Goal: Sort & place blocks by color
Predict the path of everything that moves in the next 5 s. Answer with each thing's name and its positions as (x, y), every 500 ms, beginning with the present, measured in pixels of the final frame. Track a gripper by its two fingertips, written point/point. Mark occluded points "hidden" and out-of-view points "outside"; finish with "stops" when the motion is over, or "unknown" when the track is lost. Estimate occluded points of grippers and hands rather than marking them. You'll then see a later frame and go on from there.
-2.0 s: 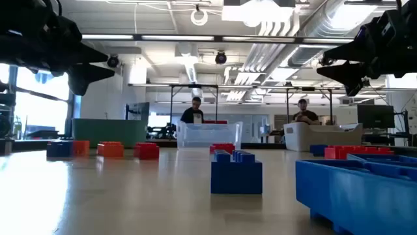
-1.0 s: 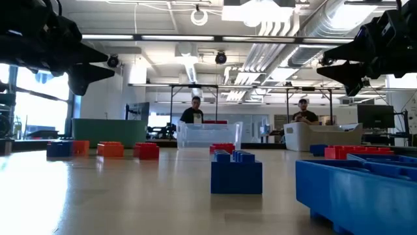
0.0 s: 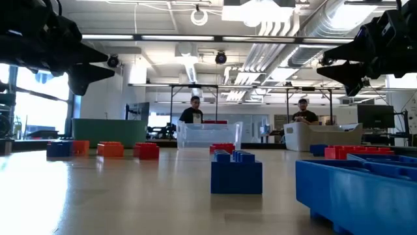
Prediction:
robot's left gripper: (114, 73)/(108, 60) (114, 73)/(108, 60) (114, 73)/(108, 59) (115, 76)/(113, 62) (118, 65)/(116, 51) (118, 27)/(114, 12) (134, 20)/(132, 11) (147, 33)/(145, 28) (150, 56)/(150, 58) (147, 71)/(137, 74) (136, 104)/(117, 108)

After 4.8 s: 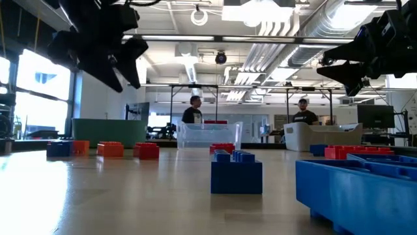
orange toy block: (110, 149) (110, 149) (110, 149) (109, 149) (108, 149) (129, 122) (140, 106) (127, 107) (118, 112) hidden hidden
robot's left gripper: (139, 89)/(122, 93) (126, 119)/(105, 122) (119, 139)/(96, 143) (115, 151)/(93, 155) (108, 152)/(98, 154) (130, 125)/(125, 126) (139, 104)/(140, 106) (119, 107)/(123, 110) (111, 111)/(116, 114) (114, 112)/(122, 114) (127, 105)/(134, 106)
robot's right gripper: (324, 57)/(317, 71) (324, 57)/(317, 71) (324, 57)/(317, 71) (324, 57)/(317, 71) (324, 57)/(317, 71) (324, 57)/(317, 71) (324, 56)/(317, 72) (318, 57)/(317, 77) (316, 57)/(316, 77) (318, 41)/(318, 59) (312, 60)/(320, 75)

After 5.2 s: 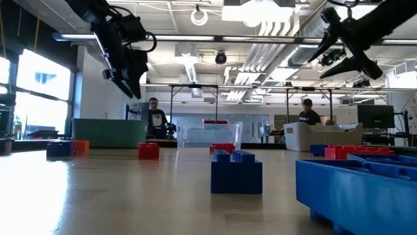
blue toy block: (321, 150) (321, 150) (321, 150) (321, 150) (323, 150) (315, 135) (291, 99) hidden hidden hidden hidden
robot's left gripper: (133, 97)/(140, 98) (135, 90)/(142, 90) (135, 90)/(142, 90) (135, 90)/(142, 90) (135, 90)/(142, 90) (137, 90)/(144, 90) (140, 92)/(148, 90) (132, 92)/(140, 87) (112, 86)/(109, 77) (148, 77)/(138, 71) (158, 104)/(140, 107)
robot's right gripper: (306, 65)/(318, 78) (301, 89)/(319, 98) (314, 125)/(335, 129) (312, 142)/(333, 145) (316, 155)/(333, 157) (301, 137)/(311, 138) (288, 101)/(295, 102) (316, 117)/(322, 116) (310, 121)/(316, 121) (310, 121)/(319, 122) (300, 113)/(310, 117)

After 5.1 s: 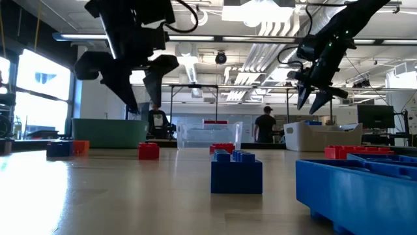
red toy block: (149, 151) (149, 151) (151, 151) (170, 138) (190, 126) (203, 106) (202, 100) (203, 132) (205, 143) stops
robot's left gripper: (159, 108)/(138, 113) (161, 131)/(136, 136) (162, 150)/(137, 155) (155, 153)/(145, 155) (178, 134)/(174, 137) (197, 107)/(200, 108) (197, 104)/(202, 103) (195, 104)/(202, 104) (196, 109)/(203, 106) (191, 87)/(199, 80) (186, 55)/(199, 35)
robot's right gripper: (297, 110)/(308, 114) (290, 102)/(301, 106) (286, 101)/(297, 105) (283, 99)/(294, 104) (277, 94)/(287, 101) (275, 87)/(283, 97) (275, 85)/(283, 95) (280, 72)/(283, 86) (282, 46)/(277, 64) (300, 21)/(282, 39) outside/(295, 12)

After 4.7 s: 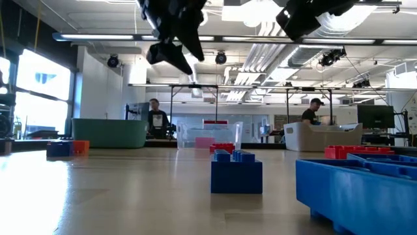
blue toy block: (384, 168) (384, 168) (384, 168) (384, 168) (379, 168) (337, 158) (290, 137) (299, 121) (307, 104) (314, 110) (319, 125)
robot's left gripper: (192, 73)/(202, 61) (171, 50)/(186, 28) (144, 41)/(159, 14) (144, 41)/(159, 15) (148, 42)/(163, 18) (152, 57)/(164, 40) (150, 78)/(157, 75) (159, 84)/(164, 84) (165, 83)/(168, 83) (163, 82)/(169, 77) (125, 78)/(127, 71)
robot's right gripper: (317, 8)/(291, 27) outside/(297, 16) outside/(344, 104) (416, 152)/(337, 146) outside/(345, 184) (380, 184)/(339, 179) (277, 123)/(269, 119) (265, 77)/(269, 76) (295, 93)/(301, 92) (316, 112)/(323, 112) (323, 134)/(329, 132)

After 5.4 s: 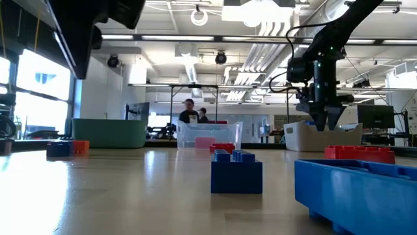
robot's left gripper: (83, 79)/(82, 69) (39, 71)/(33, 55) outside outside outside outside outside outside outside (15, 99)/(10, 95) (99, 66)/(102, 64)
robot's right gripper: (321, 134)/(330, 131) (322, 135)/(332, 133) (318, 120)/(328, 120) (312, 105)/(322, 107) (307, 103)/(316, 105) (306, 103)/(315, 105) (306, 103)/(315, 105) (307, 103)/(316, 105) (303, 101)/(312, 105) (280, 85)/(289, 94) (273, 74)/(282, 87)

